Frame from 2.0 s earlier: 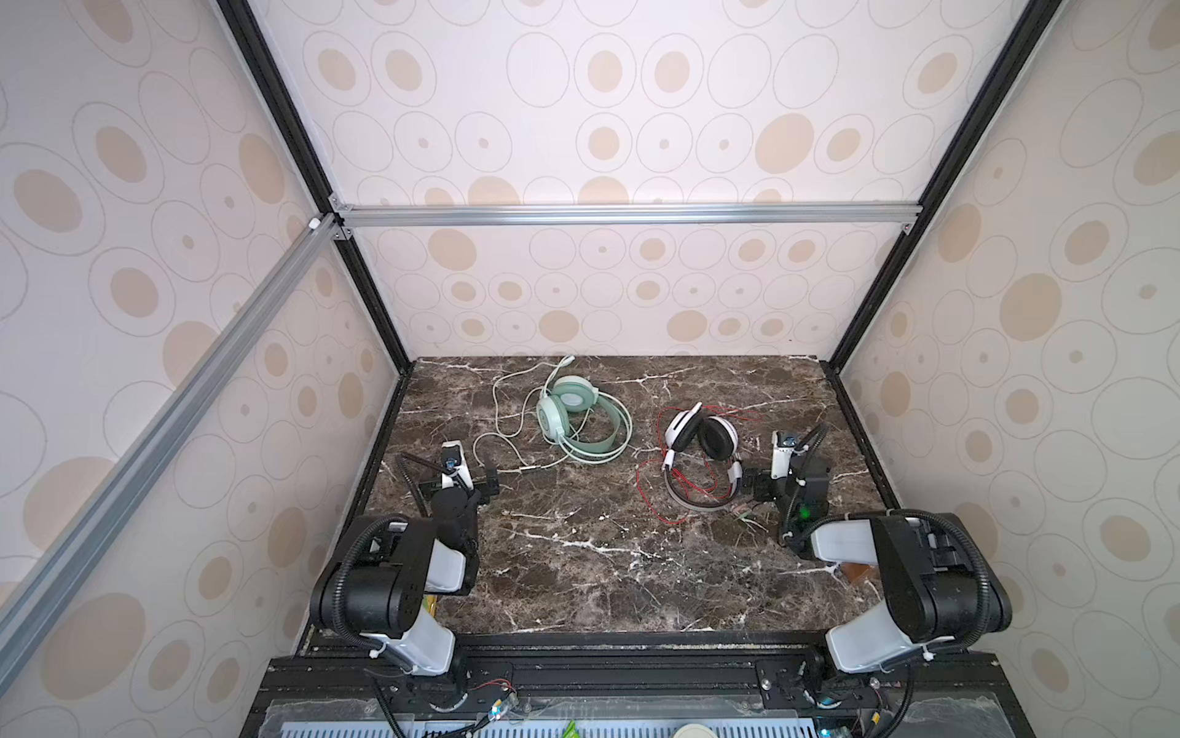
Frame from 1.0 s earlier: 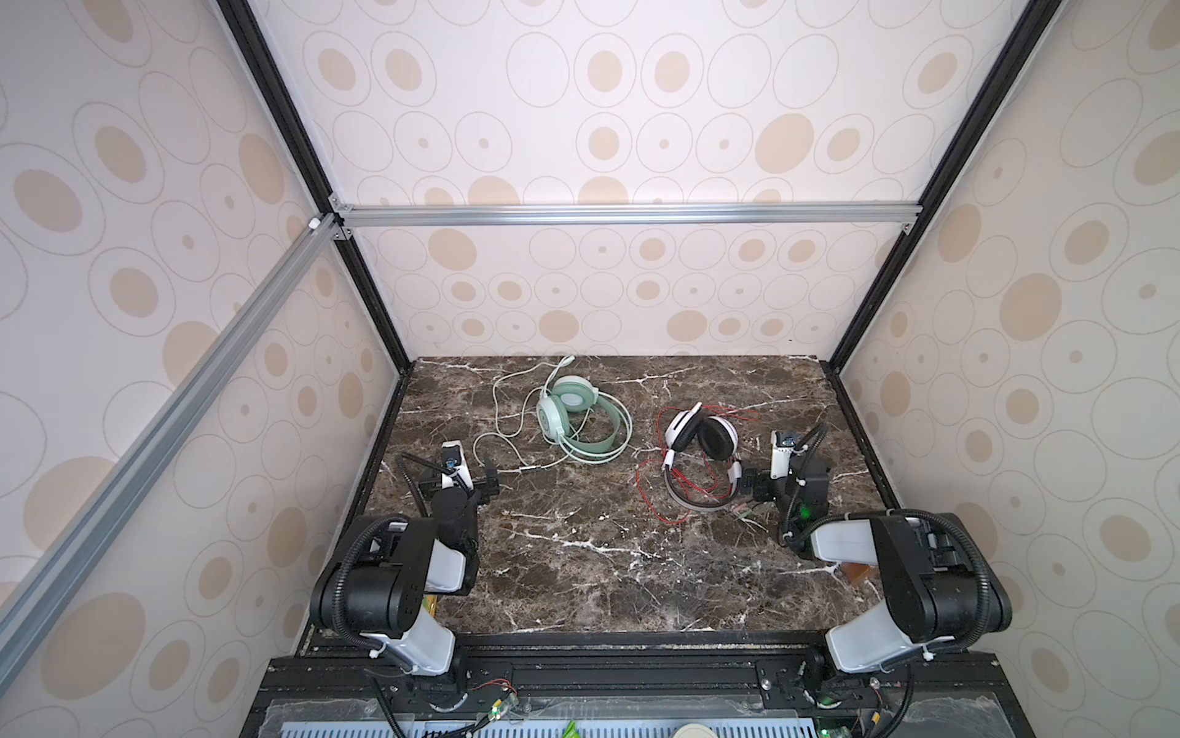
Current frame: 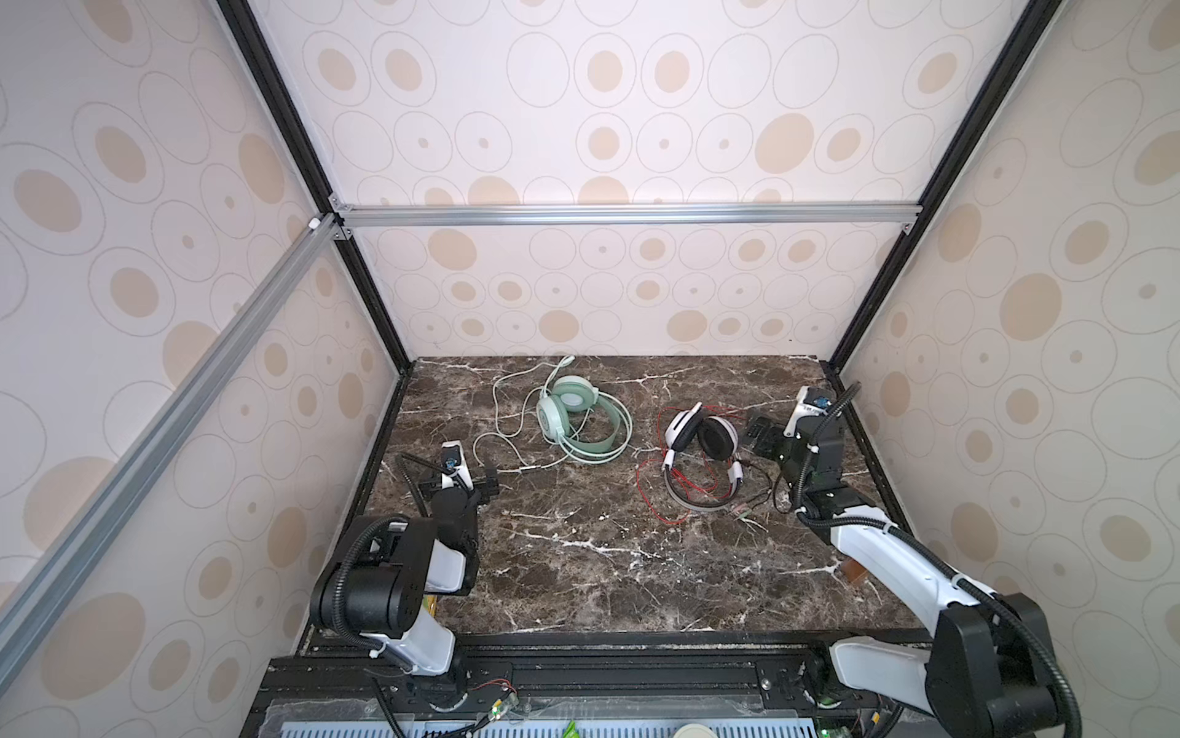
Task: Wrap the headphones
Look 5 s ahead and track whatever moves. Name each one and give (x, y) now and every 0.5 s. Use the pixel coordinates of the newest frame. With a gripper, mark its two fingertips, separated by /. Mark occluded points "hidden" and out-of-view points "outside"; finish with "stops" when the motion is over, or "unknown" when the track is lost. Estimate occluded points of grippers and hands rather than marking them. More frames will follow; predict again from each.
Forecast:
mint green headphones: (583, 419) (583, 419) (583, 419) (583, 419) (573, 434) (553, 450) (553, 450) (553, 450) (553, 450) (557, 452) (563, 461)
robot's left gripper: (436, 461)/(484, 455) (431, 454)/(483, 438) (473, 469)/(514, 456) (479, 476)/(520, 464) (481, 477)/(520, 464) (480, 486)/(518, 472) (484, 494)/(522, 478) (492, 489)/(530, 473) (491, 487)/(529, 472) (500, 476)/(538, 460) (509, 470)/(546, 454)
robot's right gripper: (750, 411)/(793, 424) (630, 406)/(668, 401) (592, 396)/(620, 380) (599, 400)/(625, 391) (603, 437)/(615, 436) (560, 498)/(577, 502) (581, 440)/(607, 441) (590, 409)/(603, 407) (588, 410)/(599, 406) stops

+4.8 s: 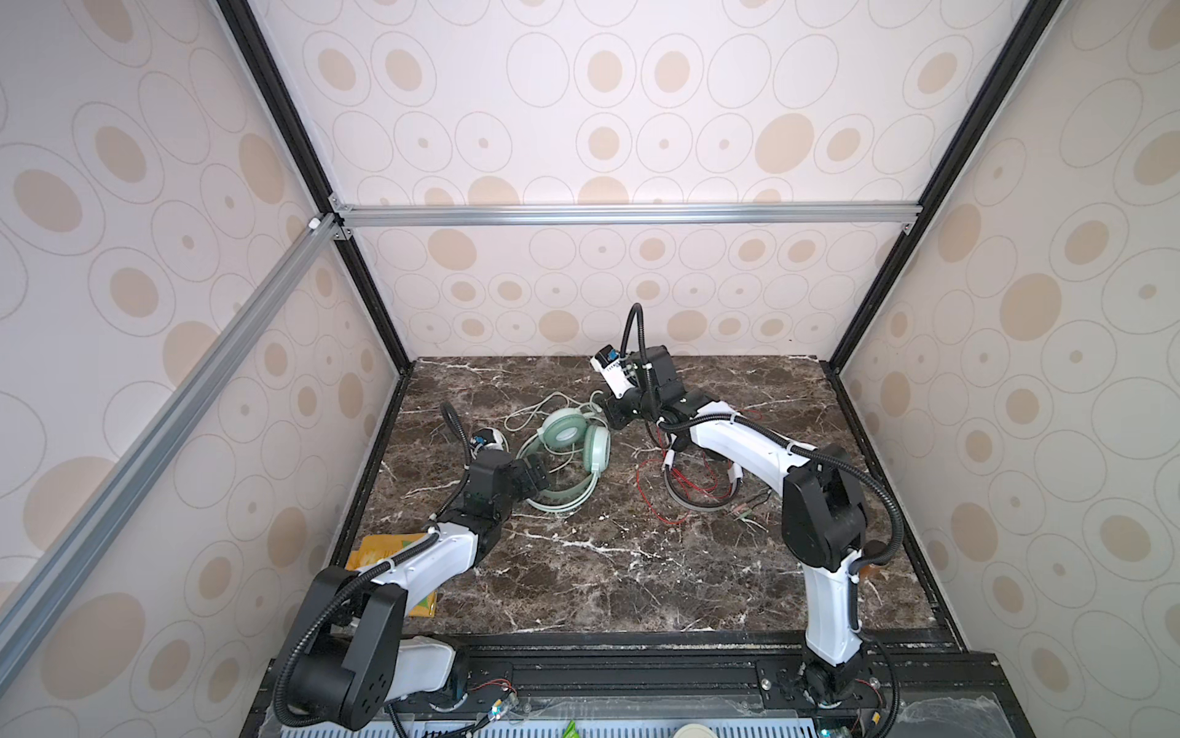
robot's left gripper: (506, 474)/(543, 458) (513, 464)/(549, 448) (517, 468)/(552, 453) (519, 463)/(554, 448) (519, 464)/(554, 450) (520, 466)/(555, 451) (522, 463)/(557, 449) (522, 463)/(557, 449) (523, 461)/(558, 447) (520, 442)/(555, 428) (514, 456)/(551, 435)
robot's right gripper: (595, 398)/(596, 398) (596, 422)/(597, 421) (587, 415)/(587, 414) (592, 426)/(592, 425) (577, 439)/(577, 438) (596, 449)/(596, 448) (573, 444)/(573, 443) (598, 441)/(598, 441) (633, 448)/(633, 447) (628, 424)/(637, 412) (662, 450)/(686, 441)

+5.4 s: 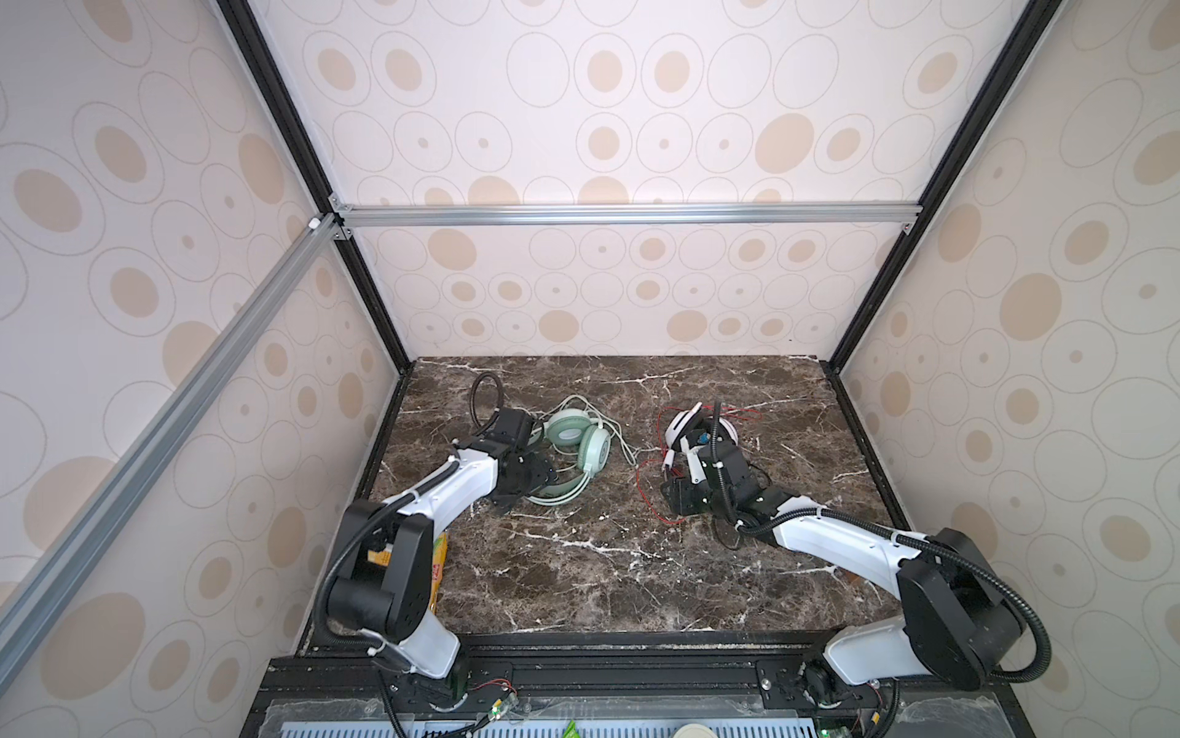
mint green headphones: (570, 452) (571, 455) (572, 459) (574, 457) (578, 433) (582, 409) (586, 400) (587, 399) (580, 378) (577, 348) (577, 324)
robot's left gripper: (515, 501)/(551, 479) (518, 493)/(543, 482) (516, 493)/(523, 491) (518, 490)/(520, 489) (511, 449)/(514, 448) (505, 401)/(508, 400) (518, 407)/(521, 407) (530, 418)/(533, 417) (523, 399)/(525, 398) (525, 376)/(527, 374) (538, 363)/(539, 361)
robot's right gripper: (662, 488)/(684, 484) (665, 482)/(688, 479) (670, 479)/(693, 476) (675, 477)/(698, 473) (672, 487)/(694, 481) (679, 486)/(702, 480) (667, 486)/(688, 477) (648, 498)/(663, 482) (646, 503)/(661, 494) (644, 502)/(658, 495) (629, 487)/(643, 475)

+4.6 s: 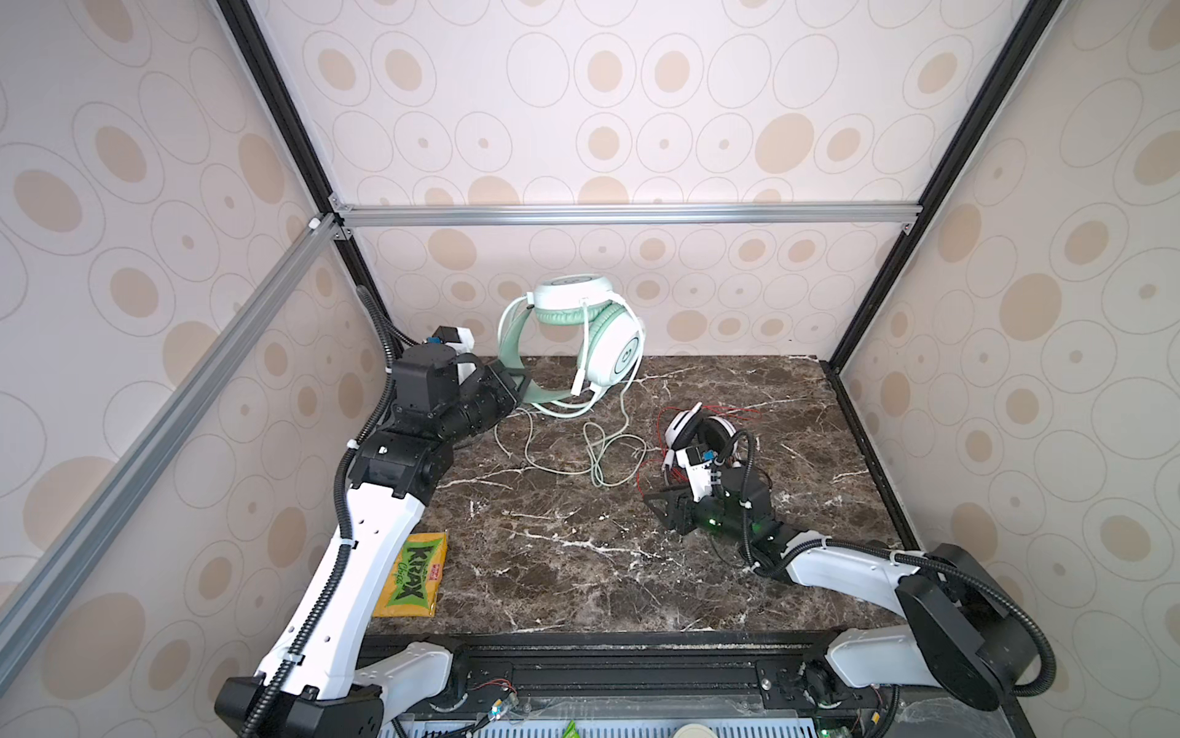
mint green headphones: (577, 341) (577, 319) (567, 306) (557, 293) (552, 287) (550, 286) (548, 284) (536, 275) stops
robot's left gripper: (528, 376)/(530, 375) (539, 358)/(541, 357) (547, 330)/(548, 328) (543, 323)/(544, 321) (542, 325)/(543, 323) (544, 333)/(545, 331) (543, 327)/(544, 324) (543, 318)/(544, 316) (541, 324)/(541, 322) stops
robot's right gripper: (644, 499)/(659, 491) (621, 489)/(632, 476) (587, 498)/(594, 483) (578, 491)/(583, 475) (571, 478)/(574, 461) (559, 488)/(562, 471) (570, 490)/(578, 470) (559, 469)/(565, 456) (556, 478)/(562, 461) (551, 483)/(554, 469) (562, 483)/(562, 483)

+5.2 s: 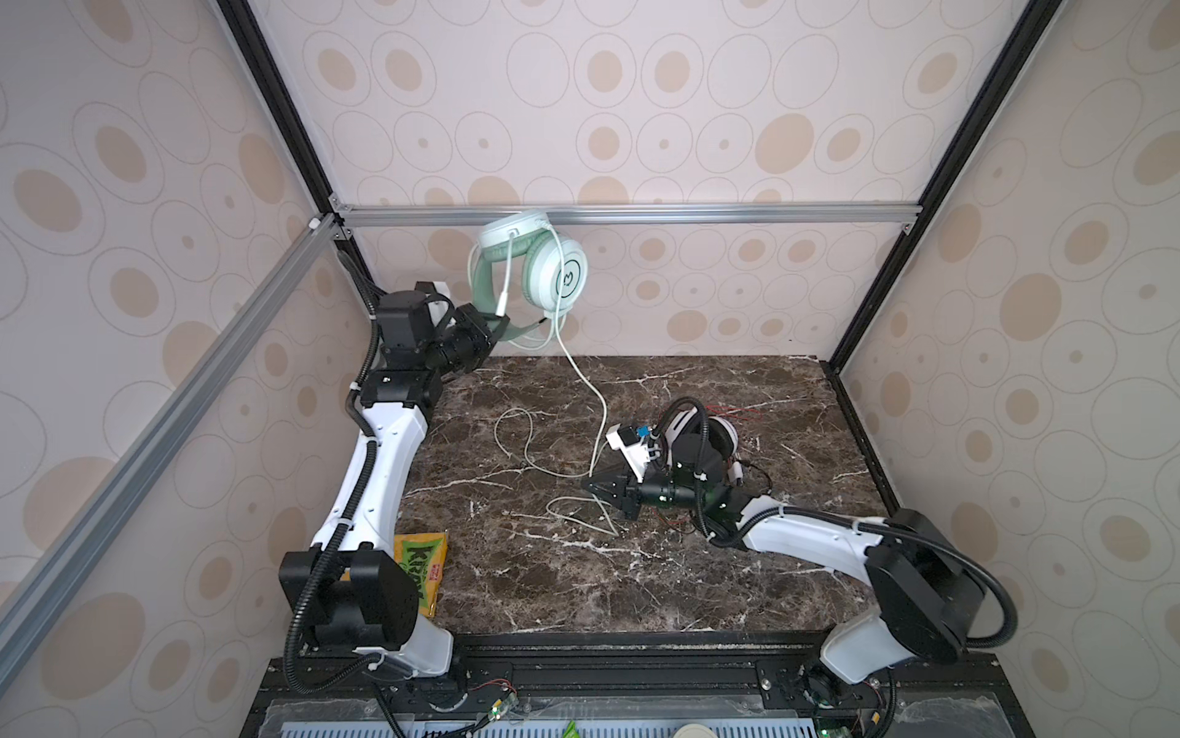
mint green headphones: (529, 277) (525, 358) (528, 388) (535, 415) (541, 437) (557, 458) (578, 472) (588, 470) (569, 420) (558, 394) (544, 351)
robot's left gripper: (505, 321)/(506, 319) (463, 379)/(466, 378) (456, 399)/(458, 399) (466, 422)/(469, 421) (468, 436)/(471, 436) (485, 448)/(488, 448) (519, 462)/(521, 462) (534, 464)/(536, 465) (502, 421)/(505, 421) (491, 400)/(494, 400) (479, 382)/(482, 381)
robot's right gripper: (582, 485)/(582, 485) (639, 485)/(639, 485) (674, 470)/(675, 470) (664, 479)/(664, 479) (577, 487)/(577, 486) (598, 404)/(598, 403) (602, 361)/(602, 361) (609, 375)/(610, 374) (607, 452)/(621, 442) (633, 435)/(646, 426) (620, 438)/(630, 431)

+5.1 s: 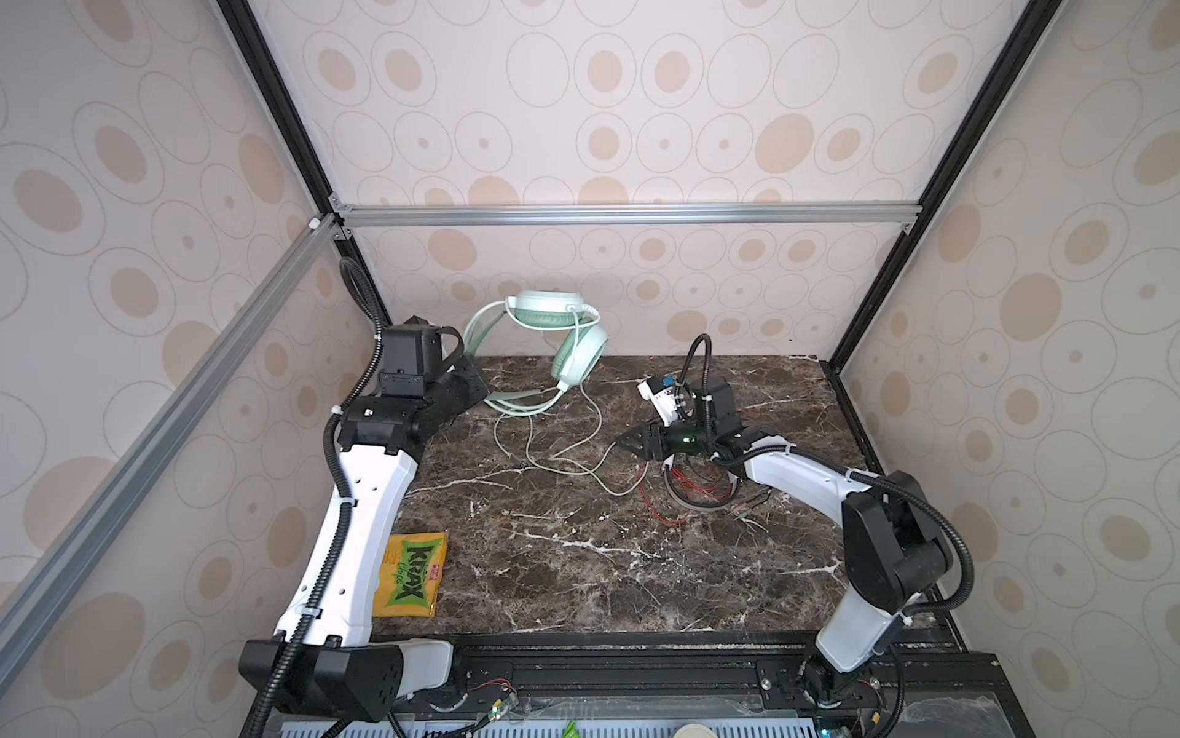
mint green headphones: (542, 345) (542, 332) (542, 324) (539, 320) (525, 320) (513, 342) (522, 383) (557, 434) (592, 474) (613, 494) (626, 501)
robot's left gripper: (479, 379)/(482, 377) (484, 372)/(486, 370) (485, 367)/(487, 365) (483, 363)/(486, 361) (466, 367)/(468, 365) (438, 377)/(441, 375) (440, 417)/(443, 415) (486, 452)/(489, 451) (525, 471)/(527, 471) (546, 485)/(549, 485) (564, 489)/(566, 489)
robot's right gripper: (616, 441)/(627, 434) (588, 432)/(599, 428) (554, 434)/(563, 436) (551, 426)/(553, 426) (578, 464)/(579, 464) (606, 521)/(606, 521) (624, 512)/(624, 511) (613, 476)/(613, 475) (618, 450)/(618, 449) (615, 432)/(615, 431) (609, 421)/(609, 420)

